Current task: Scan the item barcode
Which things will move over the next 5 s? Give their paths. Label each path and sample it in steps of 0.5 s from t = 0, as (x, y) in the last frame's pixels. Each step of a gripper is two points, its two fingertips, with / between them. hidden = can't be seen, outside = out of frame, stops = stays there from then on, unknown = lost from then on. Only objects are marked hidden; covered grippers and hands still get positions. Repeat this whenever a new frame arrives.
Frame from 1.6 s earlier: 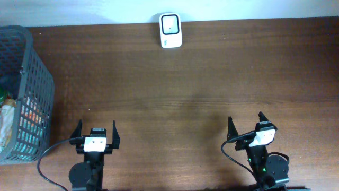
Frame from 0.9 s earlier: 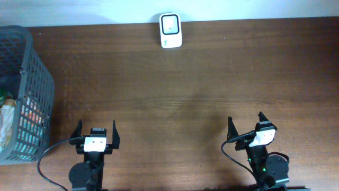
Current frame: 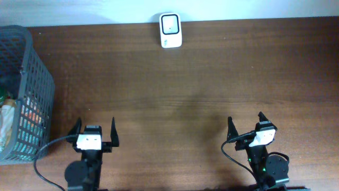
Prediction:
white tube with gold cap: (5, 124) (5, 124) (5, 124) (5, 124) (5, 124) hidden hidden hidden (83, 36) (156, 85) (179, 95)
robot's left gripper: (81, 118)/(112, 119) (91, 90)/(120, 94) (85, 71)/(113, 69) outside outside/(7, 113) outside/(18, 119) (3, 125)/(6, 124) outside (116, 49)/(118, 50) (168, 91)/(169, 91) (167, 88)/(191, 87)

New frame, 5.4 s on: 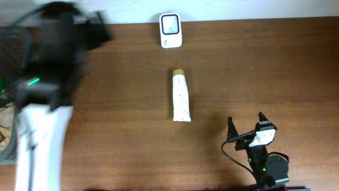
small orange packet: hidden (33, 112) (33, 112) (33, 112) (33, 112) hidden (129, 65) (158, 92) (163, 99) stops
robot's left gripper: (74, 29)/(108, 18) outside (3, 123)/(17, 102) (23, 123)/(34, 109) (31, 115)/(32, 115) outside (103, 57)/(103, 57) (166, 94)/(166, 94) (153, 93)/(171, 91) (36, 71)/(57, 55) outside/(6, 106)

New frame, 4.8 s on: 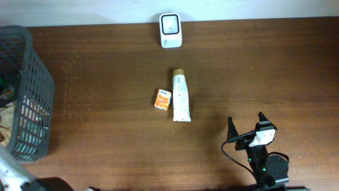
teal wipes pack: (29, 136) (29, 136) (29, 136) (30, 133) (31, 129) (60, 110) (107, 82) (133, 93) (134, 101) stops
robot's left gripper: outside (11, 147)/(22, 127) (20, 152)/(33, 132) (21, 150)/(32, 131) (30, 144)/(30, 144) outside (74, 51)/(74, 51) (130, 93)/(130, 93) (118, 91)/(138, 87) (22, 48)/(48, 34) outside/(7, 83)

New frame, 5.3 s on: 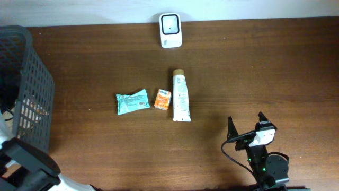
beige and brown food pouch: (12, 122) (12, 122) (12, 122) (12, 122) (12, 122) (11, 120) (7, 110) (19, 76) (83, 50) (155, 71) (211, 94)
robot's left gripper: outside/(19, 97) (14, 128)/(33, 113) (24, 121)/(28, 118) (28, 119)/(28, 118) (28, 115)/(42, 103) (34, 111)/(34, 111) (14, 90)/(14, 90) outside (79, 36)/(79, 36) (175, 52)/(175, 52) (214, 69)/(226, 76)

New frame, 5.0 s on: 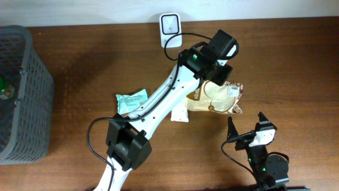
jar with green lid: (4, 89) (4, 89) (4, 89) (4, 89) (4, 89) (4, 89) hidden hidden (99, 48) (145, 68) (151, 77)
robot's left gripper: (213, 68)/(226, 75) (95, 3)/(130, 3) outside/(3, 59) outside/(5, 74) outside/(16, 80) outside/(13, 77) outside/(10, 76) outside (110, 44)/(127, 44) (142, 65)/(156, 67) (145, 75)/(159, 76)

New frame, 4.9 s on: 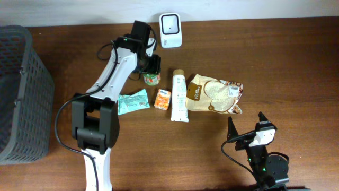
jar with green lid: (151, 76) (151, 81) (151, 81) (151, 81) (151, 81) (151, 81) (151, 81) (151, 81) (151, 81) (151, 81) (161, 75)
robot's left gripper: (145, 69)/(159, 70) (144, 78)/(163, 79) (96, 62)/(124, 60) (69, 70)/(96, 68) stops
robot's right gripper: (231, 118)/(258, 114) (231, 118)/(258, 114) (231, 118)/(258, 114) (230, 117)/(257, 112) (219, 114)/(245, 96) (209, 66)/(232, 54) (148, 72)/(164, 52) (140, 83)/(153, 63) (143, 86)/(155, 68) (146, 82)/(154, 73) (157, 70)/(169, 68)

